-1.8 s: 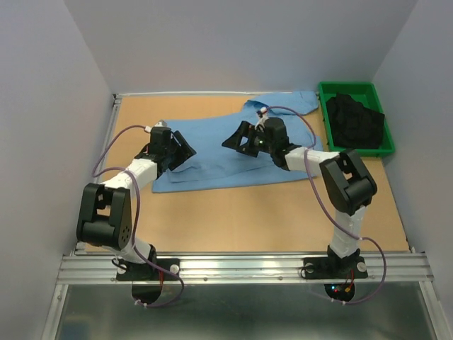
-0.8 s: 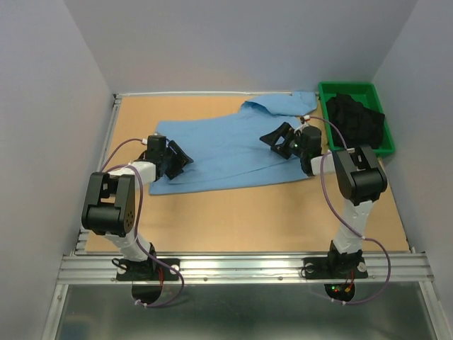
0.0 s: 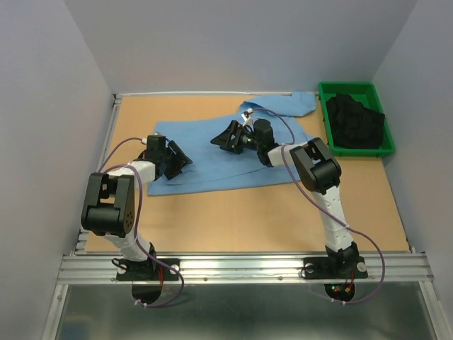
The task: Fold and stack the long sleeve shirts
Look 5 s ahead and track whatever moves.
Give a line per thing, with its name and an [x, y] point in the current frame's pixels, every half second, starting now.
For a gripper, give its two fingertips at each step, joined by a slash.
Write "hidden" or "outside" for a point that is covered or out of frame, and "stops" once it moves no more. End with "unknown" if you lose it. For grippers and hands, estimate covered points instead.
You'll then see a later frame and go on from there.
light blue long sleeve shirt: [238, 148] [236, 149] [234, 151] [232, 152] [231, 153] [229, 154] [227, 155] [233, 159] [239, 162] [239, 162] [242, 174]
robot's left gripper: [180, 171]/[190, 162] [179, 172]/[189, 162] [175, 174]/[185, 165] [173, 175]/[183, 165] [169, 179]/[181, 169] [148, 178]/[165, 166] [149, 182]/[165, 171] [149, 188]/[165, 177] [151, 180]/[167, 169] [168, 185]/[183, 175] [162, 201]/[177, 189]
robot's right gripper: [212, 141]/[220, 146] [252, 127]/[262, 136] [241, 132]/[251, 138] [246, 156]/[256, 163] [280, 150]/[291, 159] [280, 156]/[294, 158] [289, 177]/[295, 178] [294, 187]/[298, 189] [294, 175]/[302, 178] [281, 185]/[289, 186] [288, 201]/[296, 203]

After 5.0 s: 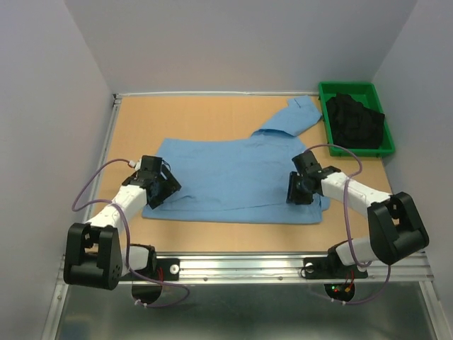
robot's left gripper: [162, 201]/[177, 189] [149, 158]/[166, 146] [154, 162]/[171, 153] [151, 170]/[169, 160] [150, 172]/[167, 162] [149, 173]/[167, 163] [151, 173]/[169, 163] [154, 161]/[170, 150] [156, 146]/[170, 138] [159, 145]/[169, 139] [163, 144]/[165, 142]
robot's right gripper: [288, 201]/[296, 203] [294, 152]/[305, 155] [303, 139]/[312, 144] [301, 125]/[307, 132] [305, 124]/[305, 124] [255, 95]/[261, 93] [242, 116]/[254, 110] [296, 118]/[306, 118] [290, 127]/[299, 127] [290, 129]/[299, 130] [289, 132]/[298, 133]

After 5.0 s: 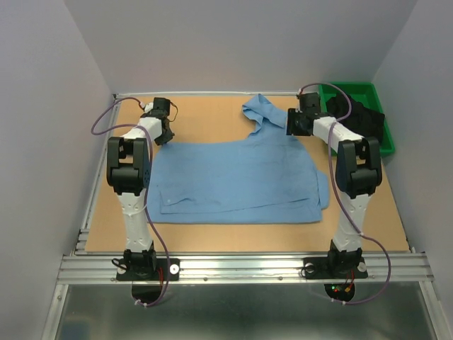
robot's left gripper: [163, 144]/[165, 142] [164, 142]/[164, 142] [164, 142]/[164, 142] [162, 142]/[162, 142] [157, 133]/[157, 133] [156, 150]/[156, 150] [155, 173]/[158, 172] [144, 166]/[162, 155] [165, 163]/[181, 154] [149, 182]/[161, 167] [158, 173]/[165, 162]
robot's right gripper: [288, 133]/[298, 133] [286, 137]/[297, 136] [288, 135]/[292, 135] [290, 134]/[290, 134] [295, 124]/[295, 124] [297, 141]/[297, 141] [298, 167]/[299, 167] [292, 150]/[303, 153] [271, 149]/[281, 151] [275, 154]/[287, 157] [280, 159]/[291, 161]

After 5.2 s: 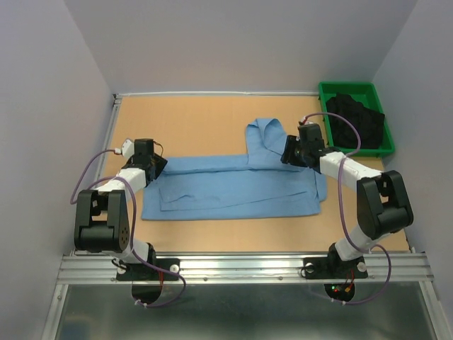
robot's left gripper: [160, 168]/[164, 162] [154, 166]/[157, 162] [145, 176]/[155, 160] [174, 150]/[184, 138] [177, 170]/[188, 160] [173, 174]/[185, 164] [172, 174]/[184, 163] [162, 167]/[174, 157] [155, 165]/[169, 155] [153, 163]/[167, 154] [151, 163]/[165, 154]
robot's right gripper: [283, 158]/[293, 160] [286, 168]/[295, 170] [281, 161]/[296, 165] [248, 137]/[261, 140] [233, 153]/[242, 155] [253, 141]/[268, 138] [267, 143]/[281, 140] [273, 142]/[273, 142] [268, 122]/[268, 122] [260, 153]/[260, 153] [266, 173]/[266, 173]

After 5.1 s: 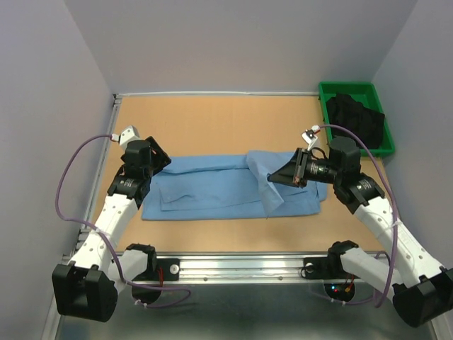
light blue long sleeve shirt: [235, 186] [238, 190] [241, 196] [241, 196] [241, 196] [241, 196] [241, 196] [241, 196] [246, 195] [250, 194] [250, 194]
robot's left gripper: [151, 163]/[165, 154] [147, 163]/[161, 153] [145, 166]/[159, 155] [165, 160]/[179, 150] [172, 172]/[184, 162] [164, 181]/[174, 170] [200, 152]/[211, 141] [204, 158]/[214, 147] [169, 163]/[174, 151] [163, 154]/[169, 142] [196, 146]/[210, 138]
robot's right gripper: [267, 179]/[267, 179] [277, 216]/[277, 216] [282, 233]/[287, 236] [275, 171]/[287, 175] [271, 151]/[278, 155] [273, 164]/[280, 168] [261, 148]/[268, 154] [266, 148]/[273, 155] [288, 148]/[294, 155] [283, 146]/[289, 153] [275, 151]/[286, 155]

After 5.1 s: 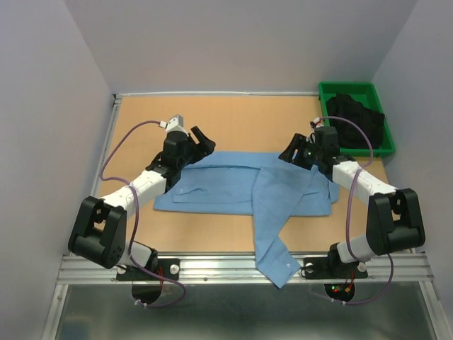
light blue long sleeve shirt: [250, 194] [249, 192] [246, 181] [245, 178] [244, 178] [243, 176] [241, 170] stops
robot's left gripper: [198, 150]/[213, 143] [191, 168]/[206, 159] [180, 150]/[195, 140] [162, 146]/[182, 136] [159, 161]/[180, 152] [161, 159]/[182, 151] [178, 152]/[200, 150] [216, 164]/[235, 175] [219, 165]/[239, 176] [228, 167]/[228, 167] [202, 150]/[202, 150]
robot's right gripper: [278, 157]/[289, 161] [283, 179]/[295, 183] [277, 161]/[290, 164] [252, 211]/[267, 205] [256, 249]/[269, 240] [263, 243]/[263, 243] [248, 195]/[248, 195] [240, 164]/[240, 164] [242, 158]/[242, 158] [241, 155]/[241, 155] [246, 144]/[257, 150]

